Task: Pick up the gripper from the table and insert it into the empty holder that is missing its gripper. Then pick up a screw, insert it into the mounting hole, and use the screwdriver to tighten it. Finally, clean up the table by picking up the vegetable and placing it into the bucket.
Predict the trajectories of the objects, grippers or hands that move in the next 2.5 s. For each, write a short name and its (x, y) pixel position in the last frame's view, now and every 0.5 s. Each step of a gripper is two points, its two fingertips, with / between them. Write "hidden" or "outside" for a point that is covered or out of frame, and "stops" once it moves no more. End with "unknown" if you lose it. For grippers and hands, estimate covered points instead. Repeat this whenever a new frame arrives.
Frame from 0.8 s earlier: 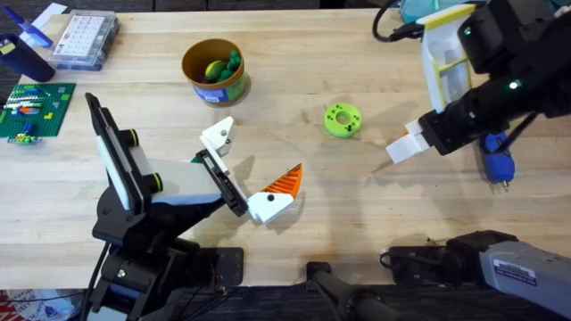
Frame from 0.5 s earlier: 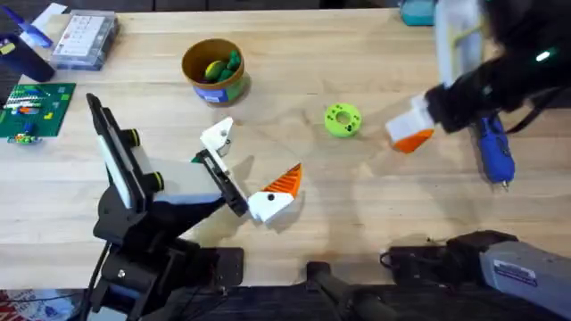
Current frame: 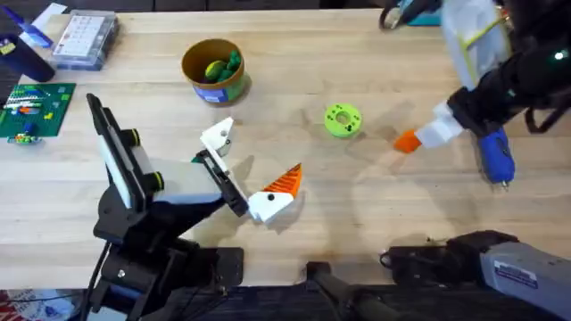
robot's right gripper: (425, 133)/(463, 105) (422, 143)/(449, 110) (415, 142)/(440, 116) (409, 150)/(431, 127) (411, 152)/(425, 138) (413, 146)/(421, 138)

